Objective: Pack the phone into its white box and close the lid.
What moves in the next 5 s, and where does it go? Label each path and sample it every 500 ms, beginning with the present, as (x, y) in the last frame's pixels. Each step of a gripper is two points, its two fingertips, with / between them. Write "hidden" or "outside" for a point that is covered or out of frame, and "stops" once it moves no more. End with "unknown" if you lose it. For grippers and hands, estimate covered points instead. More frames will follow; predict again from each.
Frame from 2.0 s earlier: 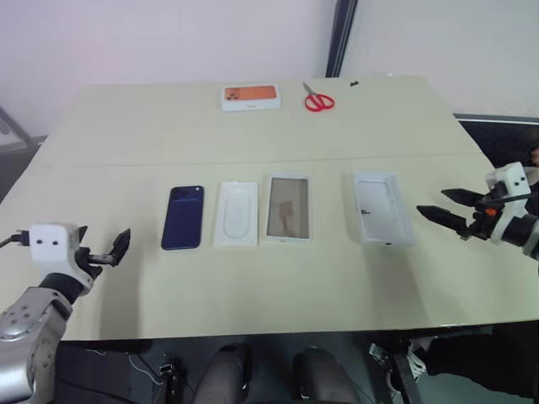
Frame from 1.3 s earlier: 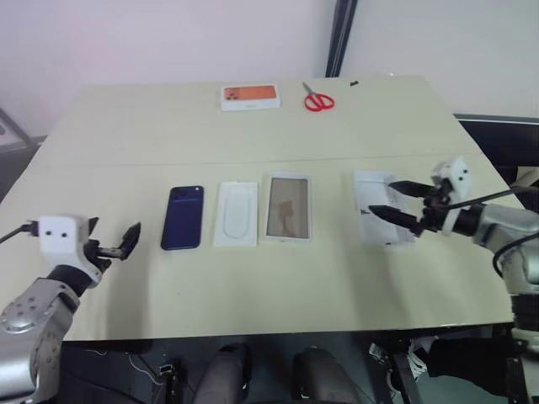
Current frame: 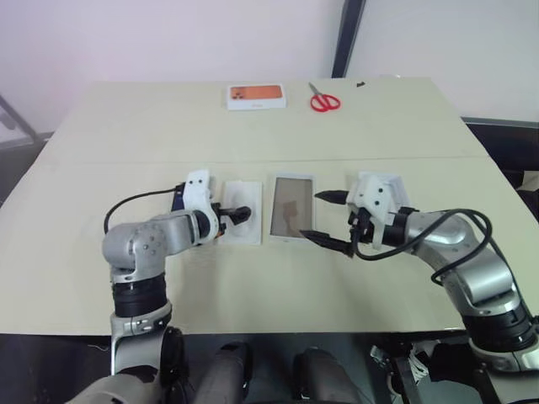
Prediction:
white insert tray: (237, 214) (243, 213) (232, 182) (286, 198) (292, 206) (284, 207) stops
left gripper: (232, 220)/(250, 210) (232, 216)/(233, 210) (219, 188)/(218, 181) (274, 199)/(273, 192) (279, 202)/(280, 195) (263, 189)/(271, 178) (206, 204)/(224, 213) (221, 231)/(237, 248) (223, 232)/(238, 251) (213, 231)/(228, 249) (213, 238)/(226, 258)
right gripper: (314, 195)/(299, 231) (315, 198)/(300, 233) (317, 189)/(300, 226) (341, 179)/(323, 212) (341, 190)/(325, 220) (320, 187)/(310, 205) (282, 190)/(281, 194) (275, 189)/(275, 192) (274, 193)/(273, 200) (279, 216)/(275, 236) (279, 239)/(277, 244)

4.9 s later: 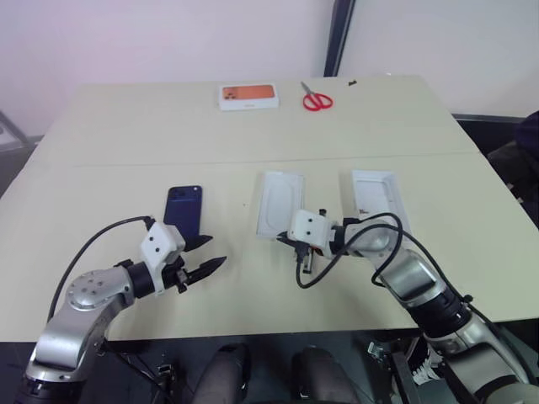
dark blue phone: (183, 217) (183, 217) (183, 217) (185, 218) (187, 218) (196, 219) (199, 215) (196, 215) (196, 217) (213, 213) (241, 211)
white insert tray: (280, 205) (280, 223) (279, 231) stops
white box base: (280, 207) (280, 225) (279, 233) stops
left gripper: (213, 237)/(227, 258) (210, 240)/(224, 260) (203, 242)/(218, 258) (194, 237)/(208, 243) (185, 233)/(198, 227) (193, 231)/(203, 222) (203, 229)/(208, 221) (199, 223)/(203, 216) (194, 222)/(196, 216) (205, 219)/(206, 214) (229, 218)/(230, 213)
right gripper: (279, 234)/(276, 239) (279, 253)/(279, 263) (270, 248)/(270, 283) (241, 241)/(241, 263) (213, 233)/(212, 243) (211, 231)/(210, 235) (212, 232)/(211, 236) (210, 233)/(209, 237) (212, 232)/(211, 236) (239, 220)/(238, 223) (279, 213)/(279, 215)

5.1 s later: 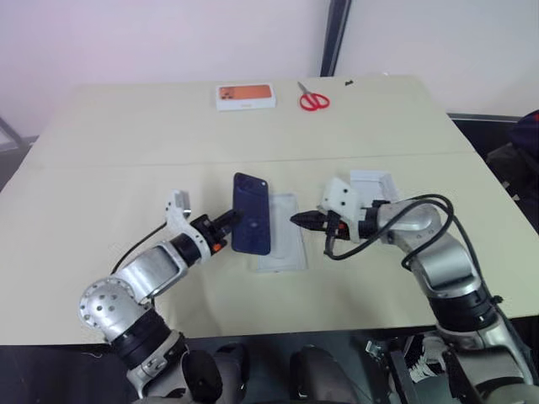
dark blue phone: (251, 214) (269, 226) (275, 232) (277, 233) (279, 233) (280, 233) (286, 234) (309, 238) (324, 239) stops
white box base: (282, 234) (282, 234) (282, 234) (282, 234) (282, 234) (282, 234) (287, 235) (309, 240) (324, 241) stops
left gripper: (240, 220)/(241, 214) (259, 229)/(259, 222) (264, 235)/(276, 226) (243, 237)/(251, 234) (222, 239)/(225, 241) (238, 240)/(239, 243) (262, 239)/(262, 242) (285, 244)/(286, 246) (299, 245)/(301, 248) (302, 244)/(303, 247) (282, 231)/(284, 234)
right gripper: (291, 218)/(291, 221) (291, 215)/(291, 217) (292, 215)/(292, 217) (292, 211)/(292, 214) (291, 208)/(291, 210) (303, 213)/(303, 216) (309, 231)/(309, 235) (332, 238)/(332, 241) (348, 238)/(348, 241) (350, 236)/(350, 239) (362, 211)/(353, 238)

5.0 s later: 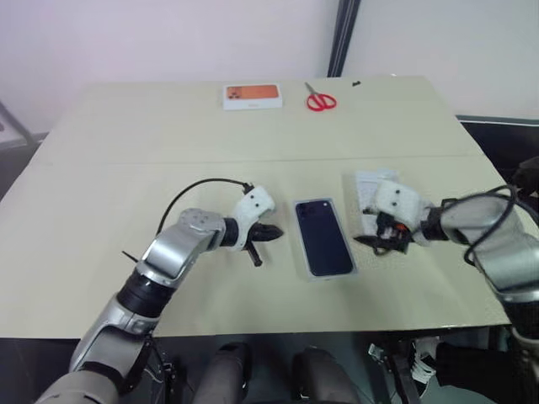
white box lid with blue phone picture: (382, 208) (387, 208) (382, 203) (284, 204) (274, 237) (292, 240) (307, 243) (307, 243) (308, 242) (311, 239) (316, 234)
left gripper: (282, 231)/(284, 234) (264, 234)/(264, 237) (266, 238)/(268, 241) (227, 213)/(229, 215) (247, 214)/(248, 215) (277, 214)/(278, 216) (286, 215)/(288, 217) (281, 235)/(283, 238) (281, 245)/(282, 248) (284, 242)/(285, 245) (287, 235)/(288, 238)
right gripper: (362, 211)/(353, 238) (357, 203)/(354, 208) (353, 199)/(356, 210) (283, 209)/(280, 211) (262, 229)/(259, 227) (309, 220)/(307, 220) (344, 221)/(344, 223) (337, 224)/(337, 226) stops

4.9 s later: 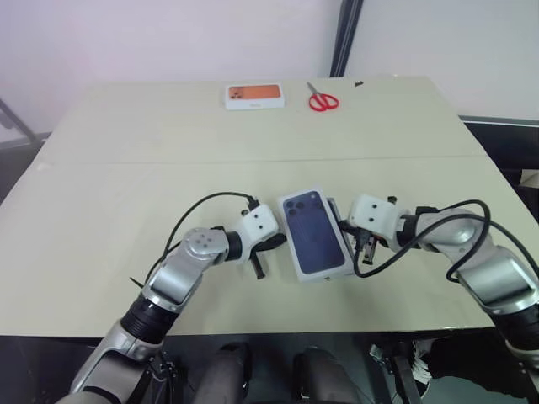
white box lid with blue phone picture: (315, 234) (321, 234) (328, 234) stops
left gripper: (286, 237)/(287, 239) (291, 231)/(291, 234) (298, 231)/(300, 234) (300, 232)/(301, 234) (301, 232)/(303, 235) (301, 232)/(303, 235) (299, 232)/(301, 234) (299, 233)/(301, 235) (300, 234)/(301, 236) (298, 210)/(300, 212) (305, 210)/(307, 212)
right gripper: (338, 223)/(338, 226) (344, 227)/(344, 230) (351, 226)/(351, 229) (353, 227)/(353, 229) (355, 227)/(355, 230) (355, 227)/(355, 230) (353, 225)/(353, 228) (353, 225)/(353, 228) (353, 229)/(353, 231) (361, 231)/(360, 234) (355, 244)/(354, 246)

